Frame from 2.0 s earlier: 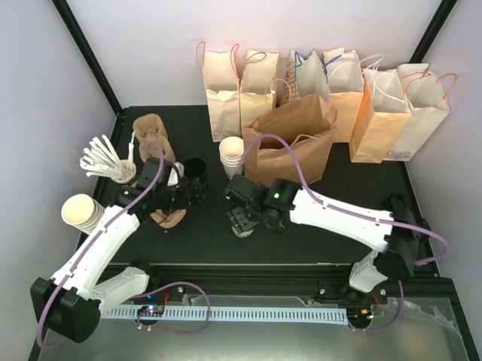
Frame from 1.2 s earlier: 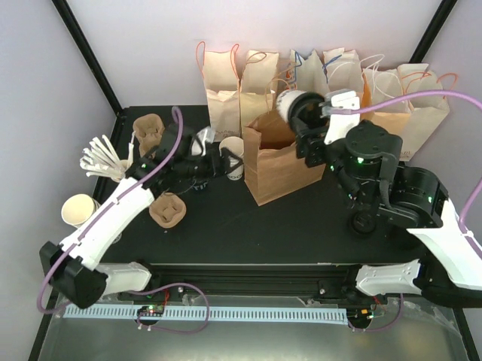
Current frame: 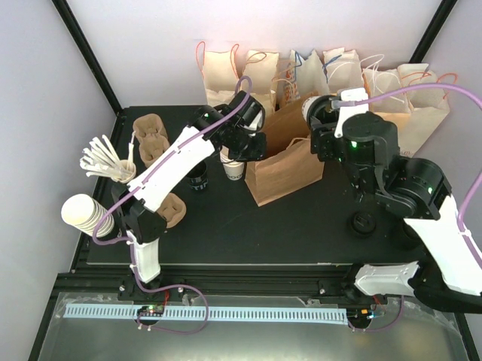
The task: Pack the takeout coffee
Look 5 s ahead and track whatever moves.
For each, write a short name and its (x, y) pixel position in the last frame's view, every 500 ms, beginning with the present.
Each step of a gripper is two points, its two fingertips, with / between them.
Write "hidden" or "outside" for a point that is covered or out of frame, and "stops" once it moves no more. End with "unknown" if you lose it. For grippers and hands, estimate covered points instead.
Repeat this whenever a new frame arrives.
white coffee cup with black lid: (319, 111) (296, 150) (273, 189) (267, 194) (263, 222) hidden hidden hidden hidden hidden hidden
brown paper bag: (285, 152) (281, 174) (277, 195) (278, 200) (269, 215) (268, 214) (263, 216) (259, 219) (260, 227) stops
left gripper: (263, 145)/(261, 157) (251, 166)/(249, 176) (239, 188)/(237, 195) (239, 178)/(237, 185) (234, 177)/(230, 185) (235, 186)/(231, 193) (230, 184)/(226, 192) (225, 181)/(222, 190) (227, 188)/(224, 195) stops
right gripper: (313, 126)/(329, 101) (296, 164)/(303, 139) (280, 202)/(278, 177) (275, 207)/(273, 182) (263, 234)/(266, 211) (263, 232)/(267, 212) (258, 233)/(263, 213) (254, 233)/(260, 214) (252, 233)/(259, 214) (256, 230)/(263, 212) (257, 230)/(265, 211)

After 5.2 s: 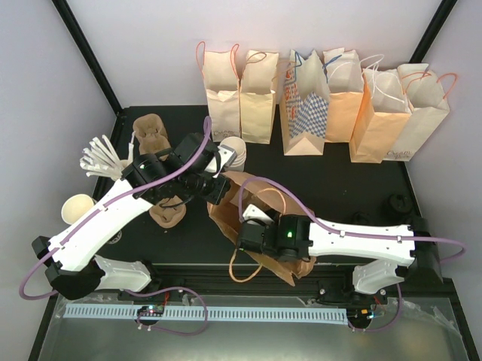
brown paper bag: (262, 226) (266, 224) (268, 225) (269, 225) (273, 220) (272, 220) (264, 228) (260, 231) (256, 232) (253, 233) (252, 234)
left gripper: (230, 187)/(226, 195) (230, 186)/(226, 194) (232, 186)/(228, 194) (233, 187)/(229, 195) (235, 187)/(231, 195) (233, 187)/(229, 195) (226, 195)/(222, 203) (222, 198)/(218, 206) (218, 199)/(214, 207) (215, 201)/(211, 208) (214, 202)/(211, 209)
right gripper: (258, 229)/(265, 211) (256, 229)/(264, 211) (255, 230)/(263, 211) (254, 231)/(262, 212) (254, 228)/(261, 209) (256, 228)/(263, 209) (254, 227)/(262, 208) (250, 226)/(258, 207) (245, 225)/(253, 207) (242, 225)/(250, 206) (241, 225)/(249, 206)

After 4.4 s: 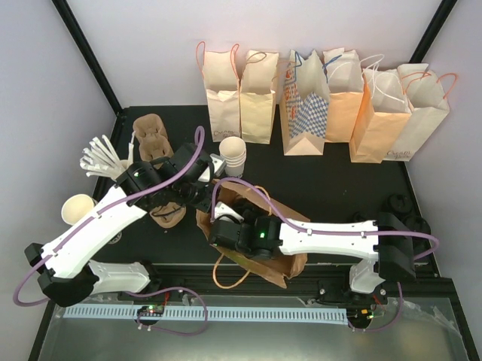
brown paper bag: (253, 232) (252, 234) (251, 235) (251, 230) (267, 201) (274, 192) (272, 190) (272, 190) (271, 190) (274, 193) (278, 197)
left gripper: (215, 201)/(212, 208) (214, 201)/(211, 209) (214, 202)/(210, 210) (216, 196)/(213, 203) (233, 170)/(231, 178) (237, 161)/(235, 169) (214, 168)/(214, 181) (207, 181)/(206, 192) (206, 183)/(204, 195) (208, 183)/(206, 194) (210, 182)/(209, 193)
right gripper: (242, 225)/(250, 206) (241, 225)/(249, 206) (240, 225)/(249, 207) (241, 223)/(250, 205) (250, 216)/(264, 202) (256, 209)/(273, 197) (258, 202)/(278, 194) (260, 200)/(282, 192) (257, 203)/(280, 197) (262, 203)/(284, 197) (268, 200)/(292, 195)

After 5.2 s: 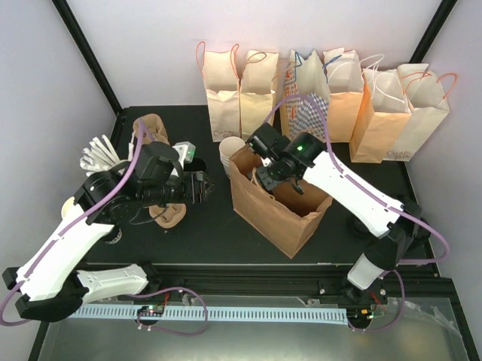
white coffee cup with black lid: hidden (262, 196) (262, 196) (287, 190) hidden hidden hidden hidden hidden hidden hidden
brown paper bag: (280, 197) (282, 196) (282, 196) (307, 187) (327, 178) (339, 171) (329, 167) (319, 163) (313, 159) (310, 155) (310, 155)
left gripper: (213, 182)/(212, 193) (221, 180)/(220, 189) (227, 180)/(226, 189) (225, 182)/(224, 191) (226, 182)/(224, 191) (226, 181)/(225, 191) (218, 174)/(217, 186) (209, 167)/(210, 180) (189, 159)/(191, 173) (153, 160)/(158, 174) (115, 171)/(112, 189)
right gripper: (268, 192)/(300, 192) (288, 172)/(290, 152) (302, 161)/(300, 145) (331, 149)/(332, 135) (333, 136)/(335, 121) (324, 126)/(326, 108) (310, 123)/(309, 107) (297, 120)/(293, 106) (285, 113)/(279, 100) (261, 135)/(256, 122) (248, 177)/(239, 165)

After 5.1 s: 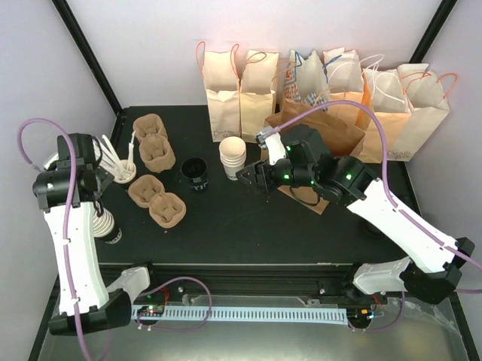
black paper cup with white interior: hidden hidden hidden hidden (90, 203) (103, 184) (123, 169) (162, 187) (199, 197) (238, 200) hidden
left gripper: (106, 173)/(100, 193) (102, 184)/(96, 202) (98, 190)/(92, 206) (95, 189)/(90, 206) (89, 184)/(86, 201) (97, 175)/(99, 191) (109, 168)/(115, 185) (147, 180)/(146, 198) (191, 183)/(182, 198) (242, 183)/(235, 201) (274, 199)/(265, 217)
right gripper: (246, 185)/(236, 174) (248, 189)/(238, 179) (250, 190)/(239, 181) (251, 191)/(241, 181) (251, 192)/(241, 182) (254, 191)/(244, 180) (258, 190)/(249, 178) (274, 210)/(266, 197) (275, 236)/(268, 224) (288, 240)/(286, 226) (300, 247)/(302, 233)

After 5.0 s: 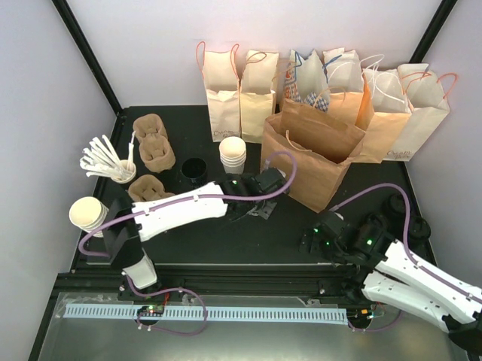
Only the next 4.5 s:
left gripper: (276, 200)/(267, 218) (283, 205)/(273, 223) (281, 204)/(269, 223) (247, 195)/(240, 217) (236, 197)/(231, 221) (234, 197)/(228, 220) (233, 194)/(226, 217) stops
right gripper: (301, 247)/(304, 233) (300, 246)/(304, 231) (311, 237)/(316, 221) (346, 213)/(356, 201) (358, 198)/(369, 189) (364, 200)/(375, 191) (364, 206)/(376, 197) (366, 206)/(377, 198) (367, 203)/(378, 196) (368, 199)/(380, 193)

